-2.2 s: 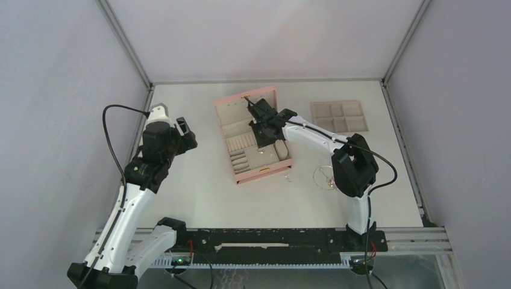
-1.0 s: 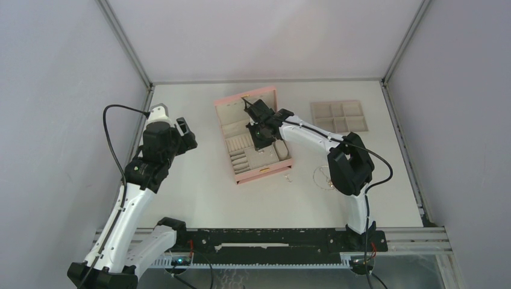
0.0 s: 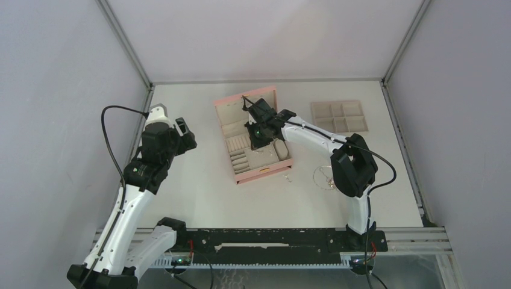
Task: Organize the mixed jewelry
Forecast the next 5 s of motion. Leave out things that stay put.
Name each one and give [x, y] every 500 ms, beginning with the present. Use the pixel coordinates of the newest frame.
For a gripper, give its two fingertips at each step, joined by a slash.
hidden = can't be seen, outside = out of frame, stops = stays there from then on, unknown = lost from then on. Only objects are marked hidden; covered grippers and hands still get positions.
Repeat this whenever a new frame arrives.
small earring: [259, 152] [259, 149] [259, 144] [263, 138] [261, 135] [261, 130] stops
robot's left gripper: [173, 141]/[192, 134] [174, 141]/[193, 134] [184, 140]/[202, 135] [219, 133]/[231, 135] [230, 135]/[241, 138] [236, 131]/[248, 135] [248, 131]/[260, 136] [256, 129]/[266, 134] [258, 127]/[267, 131] stops
robot's right gripper: [253, 148]/[253, 148] [260, 146]/[260, 146] [259, 140]/[259, 140] [264, 135]/[264, 135] [263, 130]/[263, 130] [262, 131]/[262, 131] [268, 130]/[268, 130] [266, 127]/[266, 127] stops

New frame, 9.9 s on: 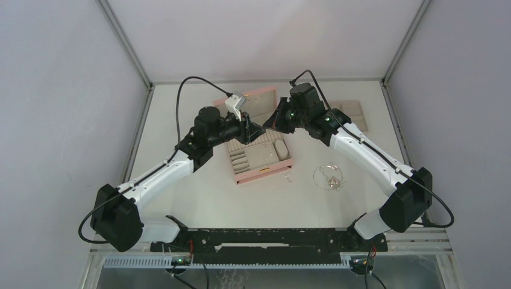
small earring: [263, 128] [263, 128] [263, 128] [263, 130] [259, 142] [250, 147] [241, 151] [243, 151] stops
robot's left gripper: [262, 128]/[266, 130] [263, 128]/[264, 129] [263, 127]/[263, 127] [262, 127]/[262, 127] [259, 140]/[259, 140] [245, 152]/[245, 152] [243, 150]/[243, 150] [245, 149]/[245, 149] [249, 146]/[249, 146] [250, 148]/[250, 148] [241, 152]/[241, 152]
robot's right gripper: [264, 126]/[264, 126] [264, 126]/[264, 126] [264, 125]/[264, 125] [264, 125]/[265, 126] [282, 113]/[287, 115] [298, 117]/[303, 119] stops

